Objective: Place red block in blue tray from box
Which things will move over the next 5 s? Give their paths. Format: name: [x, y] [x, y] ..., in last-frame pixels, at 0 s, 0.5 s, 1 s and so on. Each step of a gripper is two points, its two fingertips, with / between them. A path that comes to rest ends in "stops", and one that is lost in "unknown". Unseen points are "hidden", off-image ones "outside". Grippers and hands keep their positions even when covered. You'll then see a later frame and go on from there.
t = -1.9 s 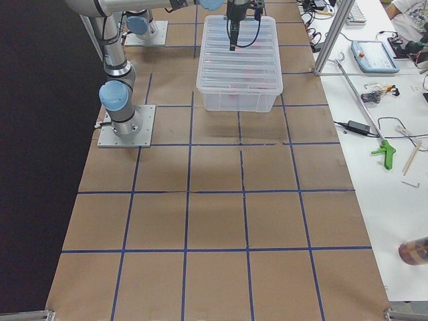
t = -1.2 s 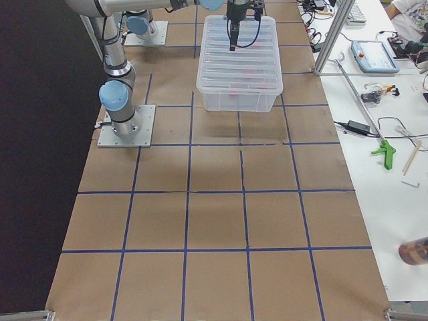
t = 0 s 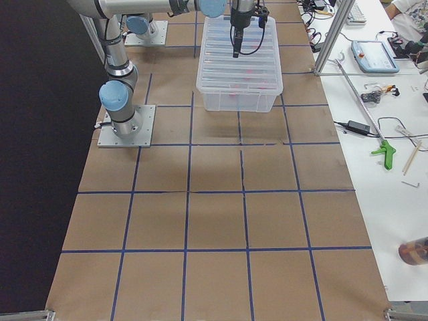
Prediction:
clear ribbed plastic lid: [239, 54] [239, 54] [239, 54] [239, 54] [240, 56] [240, 65] [240, 74] [239, 84] stops
robot's left gripper: outside outside outside outside outside outside outside outside outside outside [249, 3]/[235, 5]
robot's right gripper: [236, 42]/[235, 56] [238, 68]/[236, 82] [234, 85]/[233, 99] [232, 89]/[231, 102] [232, 94]/[232, 108] [233, 103]/[234, 117] [232, 114]/[233, 130] [230, 125]/[231, 141] [229, 130]/[230, 147] [230, 121]/[230, 137] [235, 84]/[235, 100]

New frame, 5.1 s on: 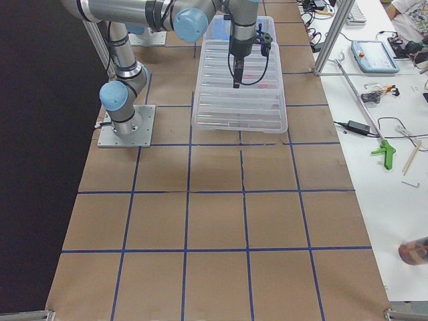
robot's left gripper: [250, 7]/[236, 8] [251, 27]/[236, 28] [246, 42]/[232, 43] [242, 49]/[228, 50] [238, 50]/[233, 51] [241, 41]/[235, 42] [246, 27]/[240, 28] [247, 17]/[241, 18] [243, 3]/[237, 4] [235, 3]/[230, 3] [236, 18]/[231, 18]
robot's right gripper: [236, 75]/[236, 91] [236, 39]/[235, 52] [234, 34]/[234, 47] [234, 36]/[234, 49] [234, 36]/[234, 49] [234, 36]/[234, 50] [234, 37]/[234, 50] [236, 37]/[236, 50] [241, 48]/[240, 62] [243, 80]/[242, 96] [246, 117]/[245, 135]

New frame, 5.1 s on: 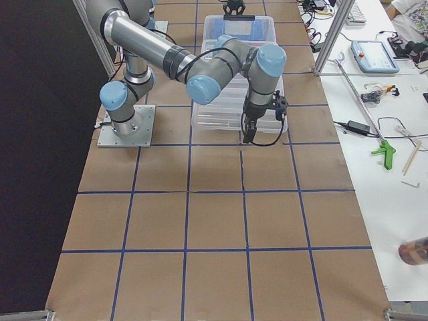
clear ribbed plastic lid: [240, 86] [240, 86] [240, 86] [240, 85] [240, 82] [240, 78] [240, 72] [240, 66] [240, 62] [240, 58] [240, 55]
robot's left gripper: [236, 20]/[230, 20] [238, 25]/[232, 25] [242, 22]/[229, 23] [243, 9]/[229, 10] outside outside outside outside stops
robot's right gripper: [247, 122]/[246, 140] [246, 137]/[244, 156] [239, 139]/[237, 157] [235, 135]/[233, 152] [236, 130]/[234, 148] [236, 125]/[235, 142] [238, 118]/[237, 134] [235, 110]/[235, 127] [234, 104]/[234, 120] [234, 99]/[234, 115] [233, 95]/[234, 112]

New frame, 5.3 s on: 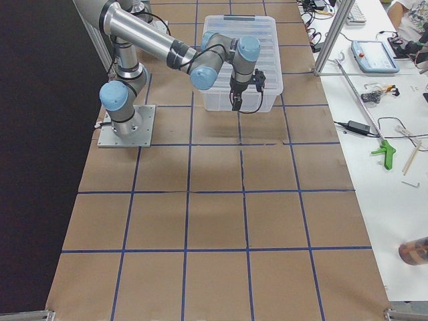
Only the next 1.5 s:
robot's right gripper: [233, 93]/[234, 109] [237, 89]/[238, 105] [239, 67]/[240, 83] [235, 41]/[235, 55]

